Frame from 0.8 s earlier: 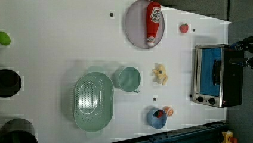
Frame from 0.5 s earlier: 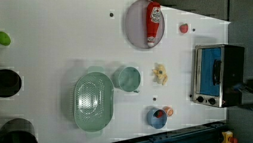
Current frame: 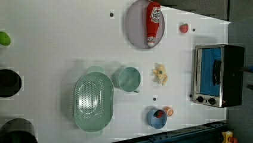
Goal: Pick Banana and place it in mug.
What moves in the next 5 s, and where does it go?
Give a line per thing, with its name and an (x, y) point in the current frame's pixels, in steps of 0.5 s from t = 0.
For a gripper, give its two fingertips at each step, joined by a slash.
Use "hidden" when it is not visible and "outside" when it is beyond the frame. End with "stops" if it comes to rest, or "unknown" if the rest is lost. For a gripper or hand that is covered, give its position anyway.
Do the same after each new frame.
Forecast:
peeled plush banana: (161, 74) (161, 74) (161, 74) (161, 75) (165, 73) (173, 70) (197, 67) (181, 73) (137, 83) (135, 79) (127, 79)
black robot gripper: (239, 69)/(247, 86) (189, 76)/(200, 86) (166, 72)/(178, 79) (155, 75)/(167, 80) (159, 75)/(168, 79) (170, 73)/(175, 76) (192, 71)/(199, 74) (176, 78)/(184, 81) (133, 87)/(141, 93) (135, 78)/(146, 88) (152, 73)/(164, 87)

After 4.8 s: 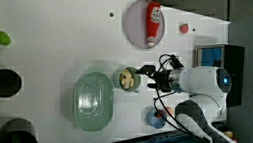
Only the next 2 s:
black robot gripper: (135, 73)/(147, 85) (177, 73)/(189, 89) (217, 73)/(228, 92) (224, 74)/(235, 92) (231, 74)/(242, 92)

